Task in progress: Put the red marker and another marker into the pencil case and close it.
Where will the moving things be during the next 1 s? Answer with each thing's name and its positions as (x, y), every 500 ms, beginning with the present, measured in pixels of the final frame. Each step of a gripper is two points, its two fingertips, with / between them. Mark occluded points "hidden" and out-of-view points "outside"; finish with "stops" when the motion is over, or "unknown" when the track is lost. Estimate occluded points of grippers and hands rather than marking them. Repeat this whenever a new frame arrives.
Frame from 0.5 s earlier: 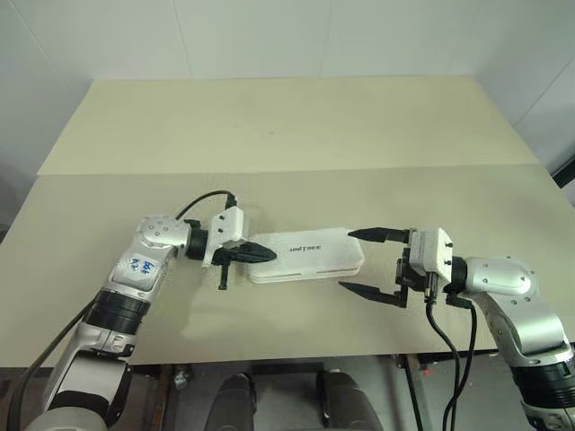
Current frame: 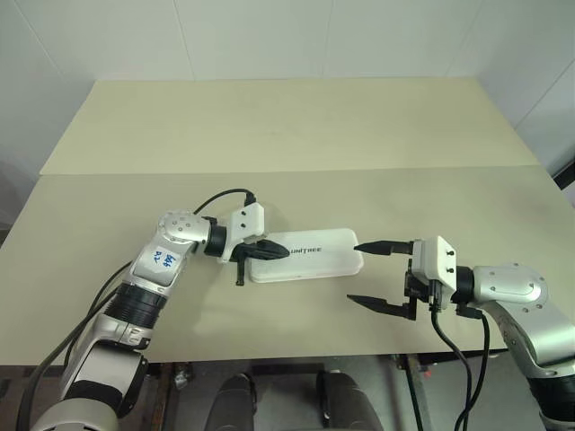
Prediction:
left gripper: (289, 251)/(289, 255) (280, 263)/(280, 266) (247, 235)/(256, 264)
right gripper: (353, 248)/(347, 295) (353, 244)/(345, 293) (360, 225)/(350, 270)

